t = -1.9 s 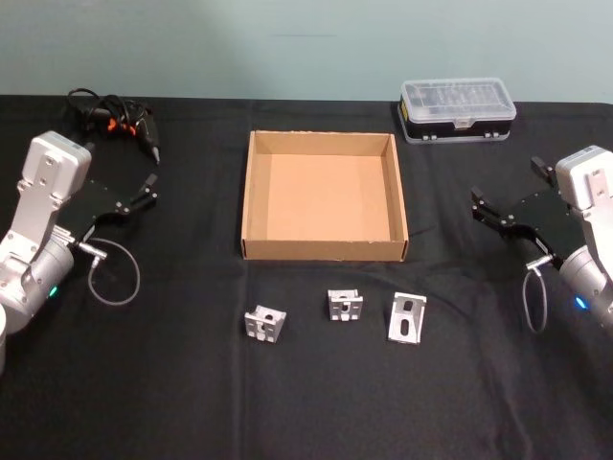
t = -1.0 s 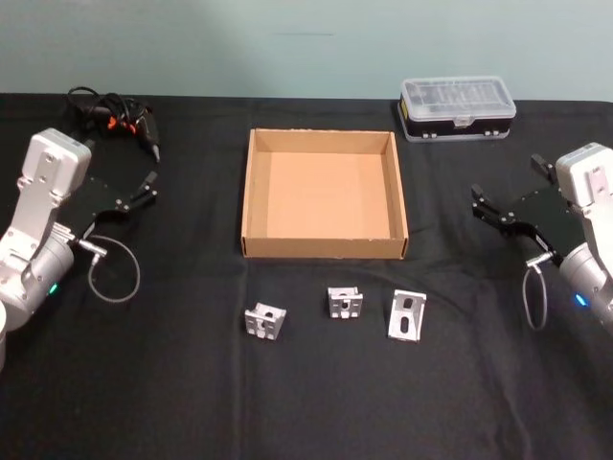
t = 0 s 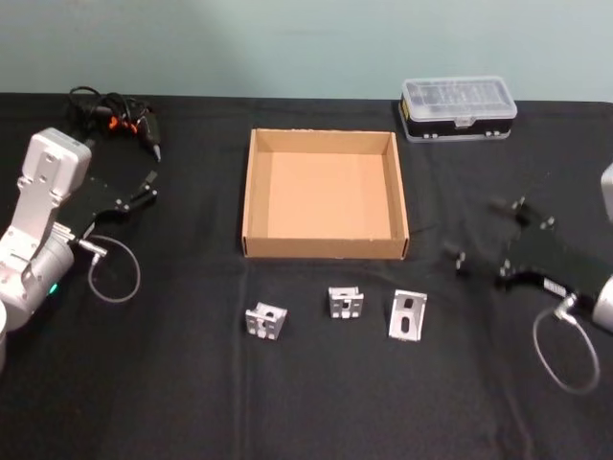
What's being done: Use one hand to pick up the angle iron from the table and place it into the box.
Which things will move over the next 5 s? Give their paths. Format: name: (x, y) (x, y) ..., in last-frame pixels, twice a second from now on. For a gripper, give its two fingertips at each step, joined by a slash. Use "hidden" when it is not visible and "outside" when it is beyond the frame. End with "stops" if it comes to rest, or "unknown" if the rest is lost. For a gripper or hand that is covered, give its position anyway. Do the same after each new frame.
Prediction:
silver angle bracket with slots: (407, 316) (407, 316) (407, 316) (407, 316) (407, 316) (406, 312) (401, 291) (389, 263) (364, 225) (340, 187) (325, 168)
robot's right gripper: (447, 249)/(491, 207) (420, 327)/(448, 273) (398, 321)/(428, 273) (394, 325)/(424, 280) (397, 317)/(419, 285) (406, 307)/(414, 295) (410, 304)/(413, 299) (401, 214)/(405, 209) (367, 125)/(372, 121) (344, 141)/(349, 137) (328, 164)/(333, 160)

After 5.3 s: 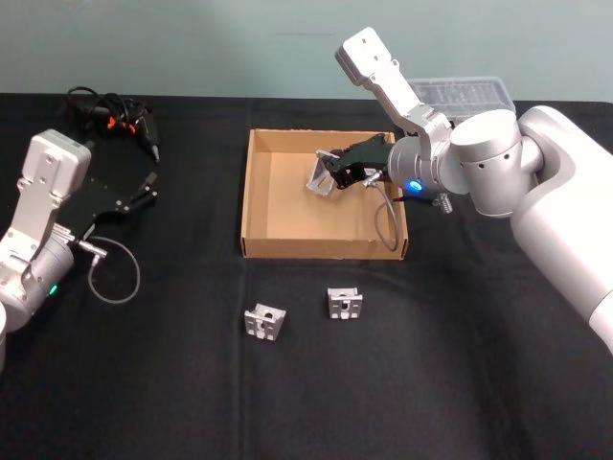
silver angle bracket with slots: (324, 173) (327, 179) (330, 184) stops
silver angle bracket: (345, 304) (345, 304) (345, 304) (345, 304) (345, 304) (345, 304) (345, 304) (345, 302) (344, 298) (344, 295) (355, 242)
robot's right gripper: (329, 163)/(333, 159) (319, 168)/(339, 152) (313, 157)/(351, 125) (337, 227)/(365, 177) (367, 323)/(376, 261) (352, 325)/(361, 264) (342, 336)/(353, 278) (343, 329)/(351, 284) (347, 315)/(350, 297) (350, 306)/(351, 302) (340, 240)/(342, 235)

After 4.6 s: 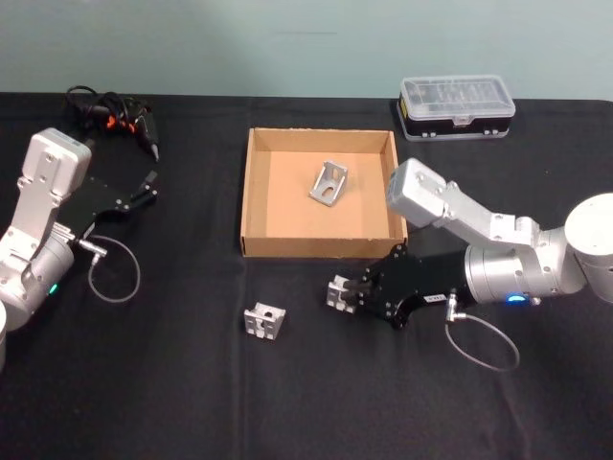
silver angle bracket: (344, 294) (358, 229) (369, 179) (367, 193) (363, 203) (361, 206) stops
robot's right gripper: (349, 302)/(350, 297) (344, 211)/(346, 207) (373, 181)/(376, 177) (372, 197)/(374, 193) (361, 202)/(363, 198) (359, 202)/(361, 199) (353, 210)/(363, 192) (347, 220)/(369, 183) (345, 219)/(370, 176) (308, 222)/(328, 170) (271, 312)/(285, 249)

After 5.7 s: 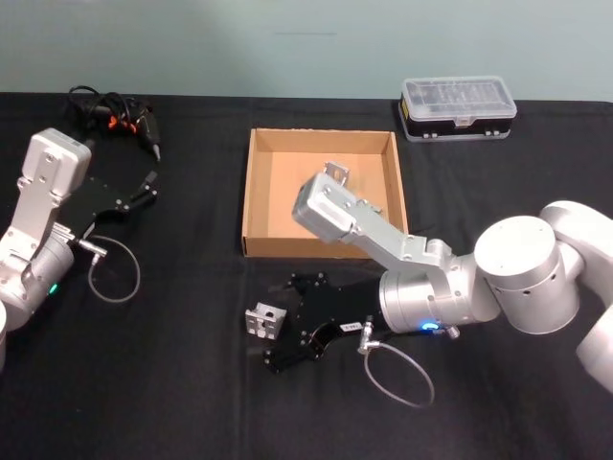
silver angle bracket: (265, 323) (265, 323) (265, 323) (266, 325) (267, 327) (266, 314) (266, 242) (285, 177) (300, 192) (307, 203) (309, 205)
robot's right gripper: (256, 357)/(274, 297) (256, 357)/(278, 302) (256, 357)/(276, 305) (260, 344)/(271, 317) (267, 332)/(270, 326) (268, 330)/(270, 324) (264, 238)/(267, 232) (287, 174)/(290, 169) (299, 190)/(302, 185) (305, 202)/(308, 198) (305, 207)/(308, 203)

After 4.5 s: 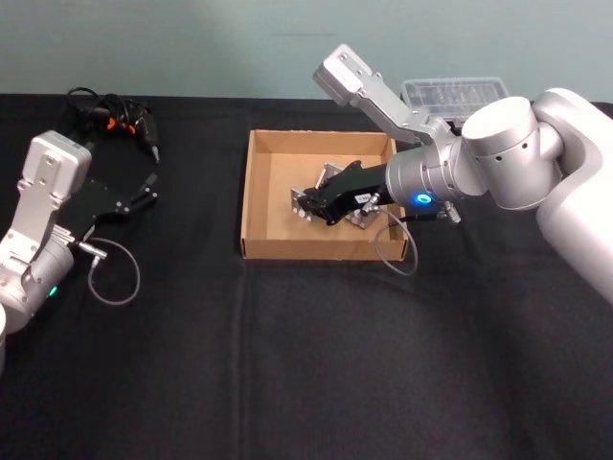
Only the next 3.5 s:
silver angle bracket: (307, 203) (309, 205) (314, 219) stops
robot's right gripper: (305, 202)/(308, 198) (305, 207)/(308, 203) (303, 209)/(308, 202) (295, 218)/(313, 194) (283, 196)/(317, 154) (331, 170)/(374, 132) (336, 177)/(381, 139) (337, 176)/(382, 138)

